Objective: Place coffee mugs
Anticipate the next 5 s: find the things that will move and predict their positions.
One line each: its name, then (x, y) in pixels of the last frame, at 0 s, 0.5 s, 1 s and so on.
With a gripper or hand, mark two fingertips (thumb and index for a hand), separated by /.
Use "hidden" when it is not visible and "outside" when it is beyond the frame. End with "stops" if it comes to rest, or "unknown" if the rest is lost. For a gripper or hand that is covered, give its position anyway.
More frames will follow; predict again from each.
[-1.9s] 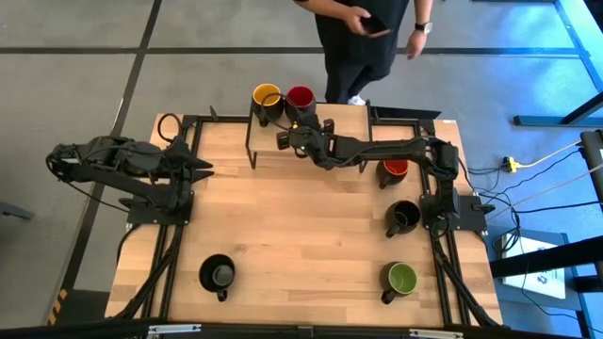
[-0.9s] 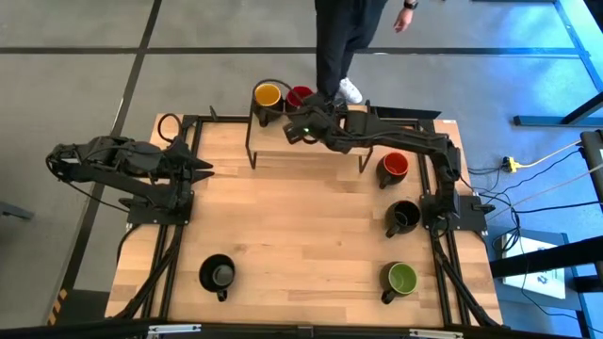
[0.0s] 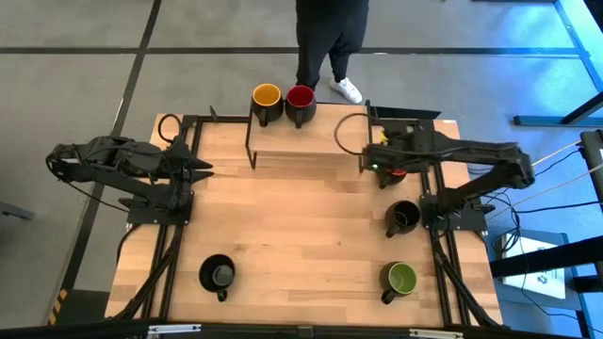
black mug with orange-red interior: (392, 170) (392, 170) (392, 170) (392, 170) (392, 170) (390, 170) (388, 170) (385, 171) (382, 176) (376, 185) (364, 193)
hand on the left: outside outside outside outside (310, 3)/(318, 14) outside outside outside (307, 3)/(316, 14) (320, 2)/(327, 10) (329, 2)/(335, 8)
hand on the right: outside outside outside outside outside outside outside outside (401, 8)/(407, 14) (364, 3)/(359, 10) (351, 1)/(341, 8)
robot's right gripper: (379, 149)/(395, 147) (393, 170)/(408, 168) (382, 179)/(396, 176) (377, 181)/(392, 183) (380, 180)/(390, 182) (386, 181)/(389, 182) (387, 182)/(389, 183) (388, 182)/(391, 183) (388, 182)/(391, 182) (384, 191)/(387, 191) (376, 202)/(378, 201)

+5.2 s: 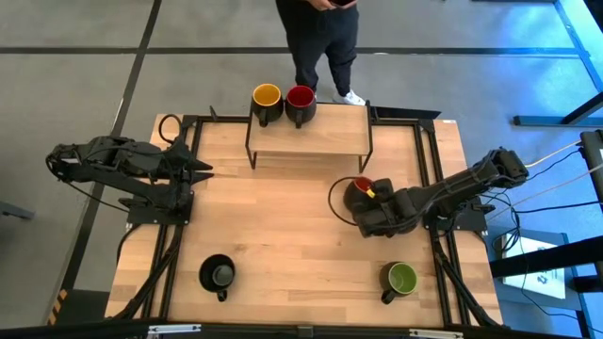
black mug with orange-red interior: (360, 195) (343, 180) (339, 149) (333, 123) (337, 124) (349, 151) (324, 216) (254, 253) (246, 249) (240, 248) (234, 248)
black mug with dark grey interior: (218, 275) (218, 275) (218, 275) (218, 275) (218, 275) (218, 275) (218, 275) (205, 280) (187, 283) stops
hand on the left: (331, 2)/(336, 8) (332, 2)/(338, 8) (334, 3)/(341, 11) (350, 1)/(356, 6) (375, 0)/(381, 4) (391, 0)/(395, 5) (387, 0)/(393, 4) (382, 0)/(389, 3) outside outside outside
hand on the right: (352, 1)/(343, 8) (354, 1)/(344, 8) (359, 2)/(347, 11) (373, 1)/(363, 5) (397, 0)/(388, 3) (414, 0)/(403, 5) (410, 0)/(400, 4) (405, 0)/(395, 3) outside outside outside
robot's left gripper: (214, 169)/(215, 175) (214, 169)/(215, 175) (215, 169)/(216, 174) (215, 169)/(216, 175) (215, 169)/(216, 174) (215, 169)/(216, 174) (215, 169)/(216, 174) (215, 169)/(216, 174) (215, 172)/(216, 178) (215, 173)/(216, 179) (212, 207)/(212, 212)
robot's right gripper: (370, 203)/(372, 203) (356, 189)/(358, 188) (352, 159)/(354, 158) (344, 131)/(347, 130) (346, 118)/(346, 118) (344, 121)/(345, 121) (338, 144)/(347, 141) (295, 212)/(302, 202) (271, 248)/(275, 237) stops

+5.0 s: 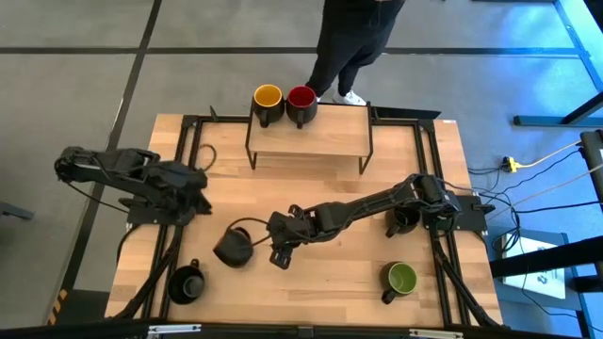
black mug with orange-red interior: (234, 248) (229, 246) (234, 248) (236, 249) (237, 248) (244, 248) (249, 250) (250, 250) (250, 250) (244, 252) (246, 247)
hand on the left: outside (395, 0)/(400, 4) (416, 4)/(415, 23) (436, 22)/(436, 40) (493, 10)/(492, 26) (519, 3)/(524, 14) (492, 4)/(492, 21) (453, 16)/(451, 35) (439, 20)/(437, 38) (433, 21)/(431, 40) (432, 21)/(429, 40)
hand on the right: outside (417, 0)/(409, 4) (433, 13)/(426, 24) outside outside outside (487, 37)/(485, 45) (459, 43)/(457, 51) (448, 41)/(444, 49) (444, 44)/(441, 51) (443, 45)/(440, 53)
robot's left gripper: (212, 210)/(212, 214) (208, 231)/(209, 234) (216, 241)/(217, 244) (221, 243)/(221, 247) (232, 243)/(232, 246) (242, 245)/(242, 248) (246, 244)/(245, 248) (238, 235)/(238, 239) (247, 229)/(247, 236) (249, 236)/(248, 242) (255, 229)/(255, 230)
robot's right gripper: (272, 246)/(276, 235) (277, 245)/(280, 233) (272, 250)/(274, 238) (259, 254)/(262, 242) (257, 250)/(260, 238) (274, 247)/(277, 236) (282, 244)/(285, 232) (277, 248)/(280, 235) (276, 249)/(279, 236) (277, 245)/(281, 233) (295, 251)/(300, 239)

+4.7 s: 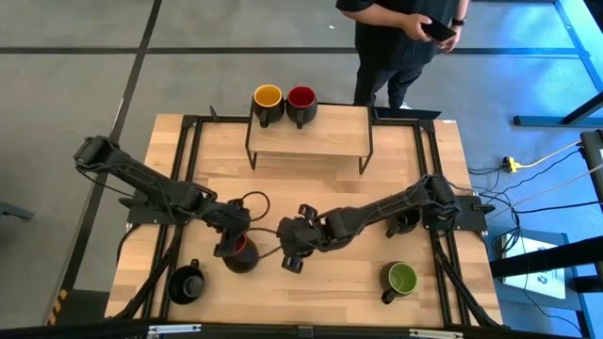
black mug with orange-red interior: (240, 253) (249, 243) (258, 241) (260, 242) (262, 243) (263, 242) (263, 242) (261, 244) (258, 247) (262, 244) (274, 235)
hand on the left: (432, 22)/(429, 40) (432, 21)/(430, 40) (438, 19)/(436, 39) (463, 19)/(461, 38) (488, 20)/(485, 38) (563, 24)/(561, 41) outside outside outside outside outside
robot's left gripper: (247, 239)/(247, 239) (261, 225)/(261, 225) (272, 230)/(272, 230) (274, 234)/(271, 237) (277, 232)/(274, 237) (241, 230)/(241, 236) (240, 243)/(241, 248) (242, 238)/(242, 243) (241, 234)/(242, 239) (239, 236)/(239, 242) (230, 229)/(230, 234)
robot's right gripper: (283, 247)/(287, 235) (304, 253)/(311, 241) (319, 262)/(327, 251) (318, 262)/(327, 251) (317, 261)/(324, 250) (298, 241)/(299, 228) (279, 224)/(276, 212) (272, 229)/(268, 218) (276, 239)/(274, 235) (281, 240)/(280, 237) (291, 234)/(291, 231)

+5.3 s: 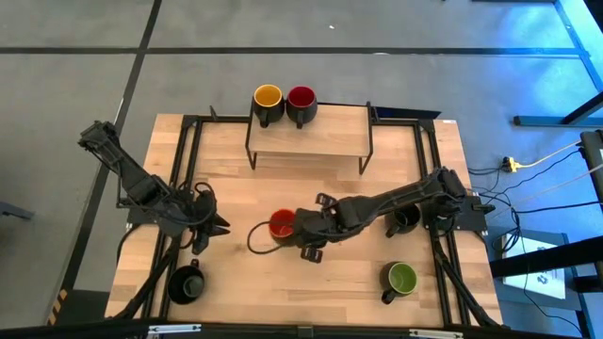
black mug with orange-red interior: (285, 227) (315, 197) (331, 160) (338, 123) (340, 102) (337, 103) (335, 104) stops
robot's left gripper: (230, 226)/(230, 232) (232, 223)/(233, 227) (237, 213)/(239, 217) (239, 207)/(241, 211) stops
robot's right gripper: (306, 229)/(306, 226) (332, 207)/(334, 204) (342, 174)/(345, 173) (348, 135)/(351, 135) (344, 117)/(347, 116) (342, 116)/(345, 116) (341, 115)/(344, 115) (339, 116)/(344, 115) (331, 117)/(341, 116) (329, 119)/(342, 116) (319, 180)/(328, 169)

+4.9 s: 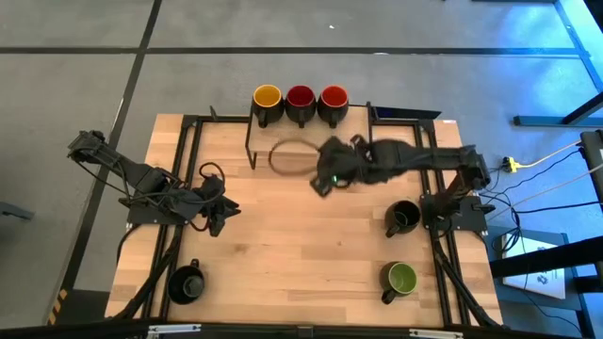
black mug with black interior: (402, 218) (402, 218) (402, 218) (402, 218) (402, 218) (402, 218) (402, 217) (400, 217) (390, 216) (375, 216) (355, 216)
robot's left gripper: (239, 207)/(241, 211) (248, 223)/(248, 228) (251, 226)/(253, 233) stops
robot's right gripper: (320, 166)/(330, 156) (335, 212)/(343, 199) (362, 238)/(370, 225) (372, 249)/(380, 239) (375, 249)/(384, 240) (383, 236)/(397, 224) (390, 221)/(404, 212) (387, 220)/(398, 213) (392, 217)/(395, 215) (380, 221)/(380, 221) (344, 229)/(344, 229)

